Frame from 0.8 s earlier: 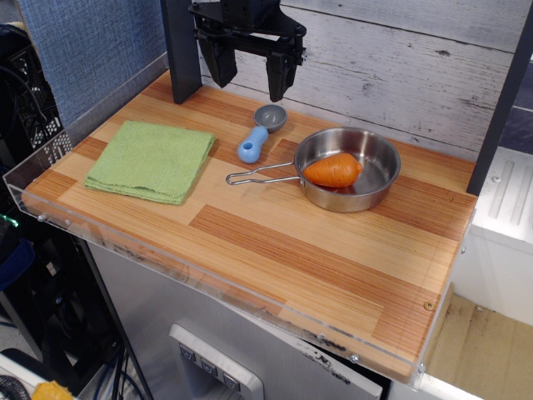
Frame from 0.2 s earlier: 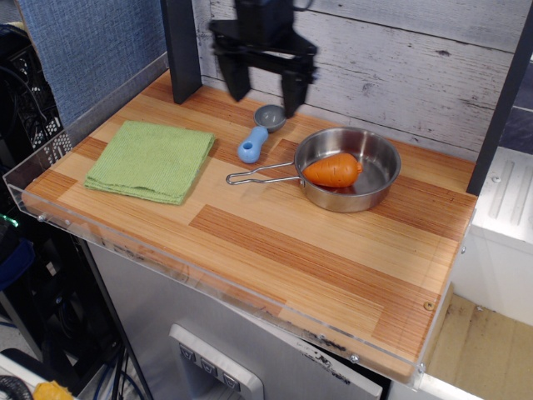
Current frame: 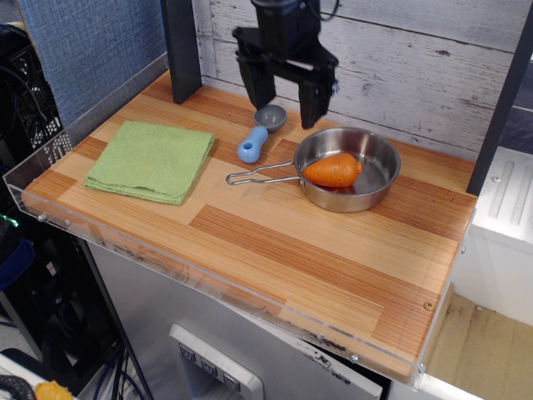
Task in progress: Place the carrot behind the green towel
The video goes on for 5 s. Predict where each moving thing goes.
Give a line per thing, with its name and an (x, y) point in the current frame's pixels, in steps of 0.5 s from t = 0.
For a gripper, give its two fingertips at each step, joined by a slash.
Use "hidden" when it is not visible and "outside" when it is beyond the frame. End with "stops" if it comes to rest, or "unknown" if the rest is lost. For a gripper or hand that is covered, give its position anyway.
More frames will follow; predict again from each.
orange toy carrot: (334, 171) (335, 171) (337, 173) (340, 174) (306, 161) (247, 132) (217, 125) (219, 105) (212, 100) (205, 103) (201, 109)
steel pan with wire handle: (341, 170) (341, 170) (341, 170) (341, 170) (319, 184) (308, 191) stops
black robot gripper: (261, 108)/(308, 127) (298, 146)/(339, 167) (323, 171)/(358, 191) (329, 175)/(359, 193) (296, 161)/(330, 177) (235, 134)/(273, 143) (204, 127)/(239, 136) (205, 106)/(240, 116) (197, 101)/(232, 111) (188, 106)/(226, 117) (180, 117)/(222, 129)

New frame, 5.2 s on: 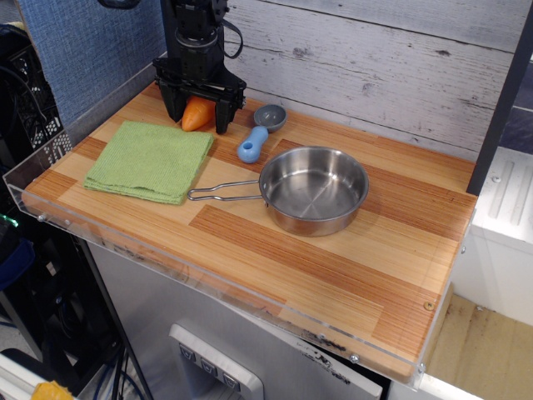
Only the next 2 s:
black robot gripper: (177, 121)/(221, 133) (172, 98)/(222, 108) (184, 85)/(238, 92) (213, 76)/(270, 85) (212, 72)/(269, 82)

